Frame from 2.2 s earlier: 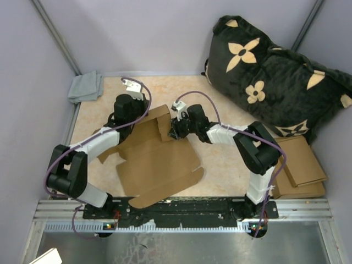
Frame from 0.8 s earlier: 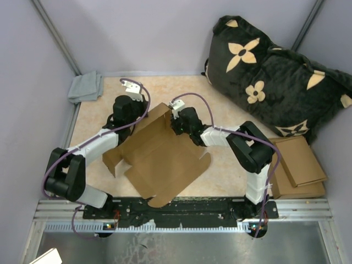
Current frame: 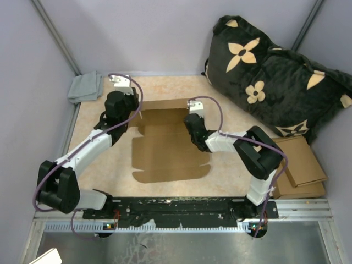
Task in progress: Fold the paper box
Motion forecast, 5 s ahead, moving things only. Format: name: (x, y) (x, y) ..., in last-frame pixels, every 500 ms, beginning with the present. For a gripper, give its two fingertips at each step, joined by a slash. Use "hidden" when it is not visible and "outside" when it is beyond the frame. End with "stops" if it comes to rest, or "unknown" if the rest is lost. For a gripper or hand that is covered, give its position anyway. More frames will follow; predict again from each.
brown cardboard box: (168, 141) (177, 138) (178, 138) (179, 139) (179, 139) (176, 136) (173, 135) (172, 134) stops
robot's left gripper: (130, 94)/(136, 94) (109, 95)/(114, 93) (130, 115)/(134, 114) (136, 125)/(140, 125) (136, 126)/(141, 127) (130, 131)/(136, 131) (128, 127)/(134, 127) (119, 128)/(126, 127) (121, 122)/(129, 122) (129, 118)/(137, 119) (133, 117)/(141, 118)
robot's right gripper: (196, 122)/(196, 122) (207, 121)/(207, 121) (203, 119)/(203, 119) (201, 118)/(202, 118) (201, 119)/(201, 119) (198, 116)/(198, 116) (197, 116)/(197, 116) (197, 115)/(197, 115) (195, 115)/(196, 115) (193, 116)/(194, 115) (193, 118)/(193, 118)

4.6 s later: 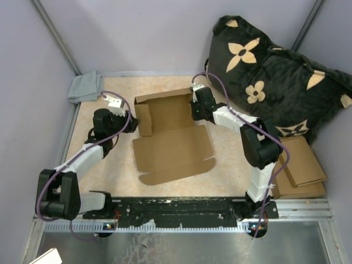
brown cardboard box: (172, 136) (170, 136) (167, 138) (165, 139) (165, 139) (165, 139) (165, 138) (165, 133) stops
robot's left gripper: (132, 119)/(139, 120) (135, 116)/(142, 116) (135, 113)/(139, 113) (134, 111)/(134, 111) (132, 114)/(137, 114) (128, 120)/(134, 120) (121, 112)/(128, 111) (121, 112)/(128, 110) (124, 119)/(130, 117) (128, 126)/(134, 124) (129, 129)/(134, 128)
robot's right gripper: (193, 116)/(193, 116) (193, 118)/(193, 118) (191, 119)/(191, 119) (190, 120)/(191, 120) (190, 119)/(190, 119) (192, 119)/(192, 119) (189, 125)/(196, 125) (183, 77)/(199, 75) (191, 84)/(200, 85) (187, 99)/(196, 97) (196, 104)/(196, 104)

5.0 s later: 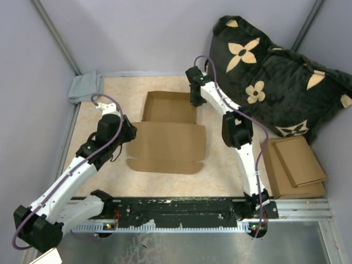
brown cardboard box: (167, 134) (151, 160) (151, 160) (151, 160) (147, 153) (141, 141) (130, 142) (127, 143) (145, 139) (162, 140) (165, 141)
robot's left gripper: (130, 129)/(135, 128) (135, 129)/(139, 127) (127, 128)/(132, 127) (122, 128)/(127, 127) (127, 125)/(132, 123) (134, 124)/(139, 123) (132, 122)/(137, 121) (122, 128)/(127, 126) (122, 130)/(128, 127) (118, 111)/(124, 107) (111, 118)/(119, 113)
robot's right gripper: (196, 106)/(197, 106) (165, 119)/(183, 124) (175, 126)/(187, 118) (164, 118)/(175, 111) (174, 115)/(174, 115) (178, 131)/(189, 129) (172, 121)/(183, 117) (153, 130)/(160, 124) (161, 127)/(161, 127) (189, 140)/(198, 138) (190, 106)/(202, 108)

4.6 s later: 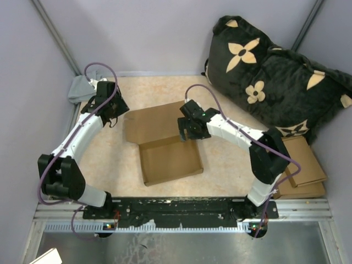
brown cardboard box: (165, 141) (165, 141) (165, 141) (165, 141) (166, 142) (164, 140) (164, 132) (165, 130) (166, 129) (163, 125) (163, 121)
robot's left gripper: (118, 112)/(125, 107) (117, 123)/(124, 117) (123, 131)/(130, 127) (128, 124)/(132, 121) (131, 122)/(135, 119) (134, 119)/(134, 119) (135, 107)/(135, 107) (135, 104)/(135, 104) (135, 105)/(135, 105) (134, 98)/(134, 98) (135, 96)/(135, 96)
robot's right gripper: (184, 140)/(201, 137) (191, 99)/(201, 101) (188, 110)/(200, 110) (185, 109)/(193, 109) (186, 108)/(192, 108) (190, 111)/(199, 111) (191, 107)/(200, 107) (193, 110)/(203, 108) (189, 108)/(197, 108) (191, 104)/(196, 103) (196, 107)/(196, 107)

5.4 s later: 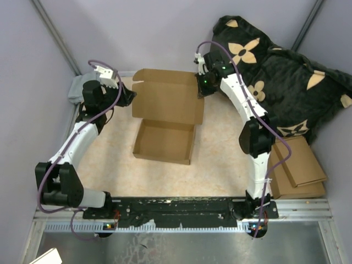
brown cardboard box: (167, 114) (169, 107) (173, 111) (172, 111) (171, 112) (171, 112) (171, 110) (170, 105) (168, 101) (167, 111) (165, 117)
robot's left gripper: (130, 92)/(135, 93) (124, 80)/(132, 82) (128, 84)/(135, 86) (132, 95)/(140, 97) (127, 94)/(136, 96) (137, 94)/(139, 95) (140, 97)/(140, 97) (140, 88)/(140, 88) (140, 81)/(140, 81) (139, 93)/(139, 93) (137, 100)/(138, 100)
robot's right gripper: (199, 97)/(200, 97) (200, 91)/(200, 91) (198, 84)/(198, 84) (197, 87)/(197, 87) (198, 89)/(198, 89) (198, 90)/(198, 90) (198, 91)/(198, 90) (196, 83)/(197, 83) (195, 83)/(195, 83) (195, 94)/(195, 94) (192, 99)/(193, 99)

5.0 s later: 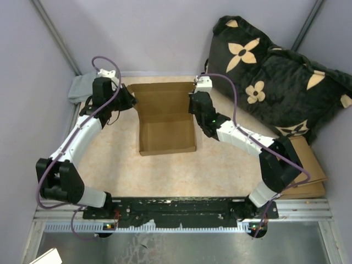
brown cardboard box: (165, 117) (164, 123) (164, 127) (163, 125) (162, 122) (160, 113) (163, 104) (162, 107) (163, 113) (162, 119) (163, 127)
robot's left gripper: (136, 101)/(137, 100) (135, 110)/(136, 109) (132, 118)/(133, 118) (130, 116)/(130, 116) (130, 111)/(130, 111) (131, 100)/(131, 100) (133, 93)/(133, 93) (134, 94)/(134, 94) (136, 101)/(136, 101) (132, 115)/(137, 115) (125, 132)/(130, 131)
robot's right gripper: (192, 99)/(193, 99) (191, 112)/(194, 112) (200, 130)/(210, 128) (198, 121)/(209, 118) (190, 105)/(197, 102) (190, 98)/(190, 98) (188, 83)/(189, 83) (189, 92)/(189, 92) (191, 100)/(191, 100) (185, 111)/(191, 110) (198, 129)/(206, 127)

